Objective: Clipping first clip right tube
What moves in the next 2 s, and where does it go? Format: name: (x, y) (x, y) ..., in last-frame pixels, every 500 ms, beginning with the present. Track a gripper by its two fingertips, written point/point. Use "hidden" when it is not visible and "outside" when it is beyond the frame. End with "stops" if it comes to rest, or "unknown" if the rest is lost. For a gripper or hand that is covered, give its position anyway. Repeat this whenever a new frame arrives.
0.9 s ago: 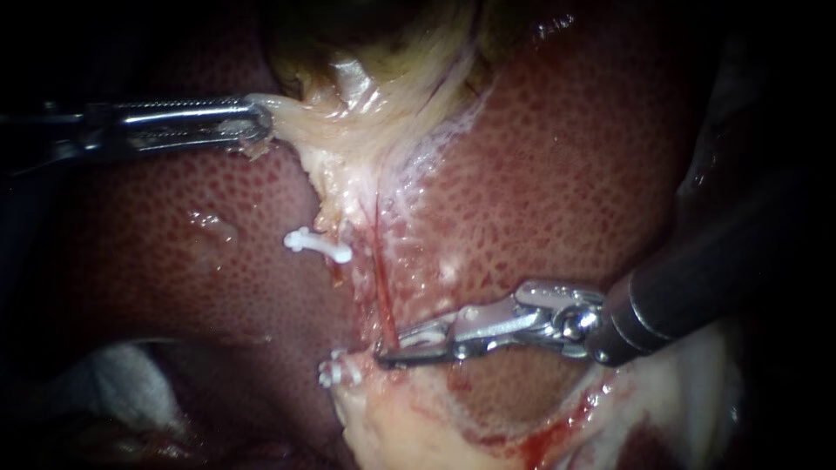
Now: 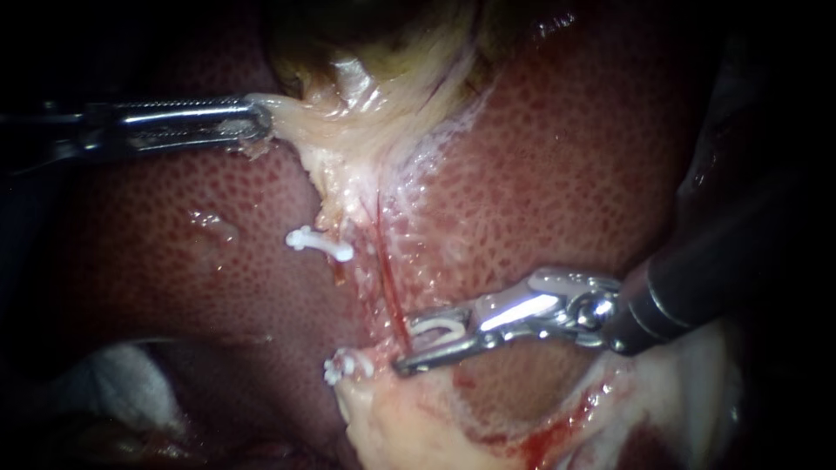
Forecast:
white surgical clip: (436, 336) (430, 310) (403, 319) (389, 341) (383, 353)
right gripper: (404, 324)/(395, 368) (397, 296)/(389, 344) (370, 303)/(363, 351) (356, 324)/(348, 375) (350, 337)/(342, 388)

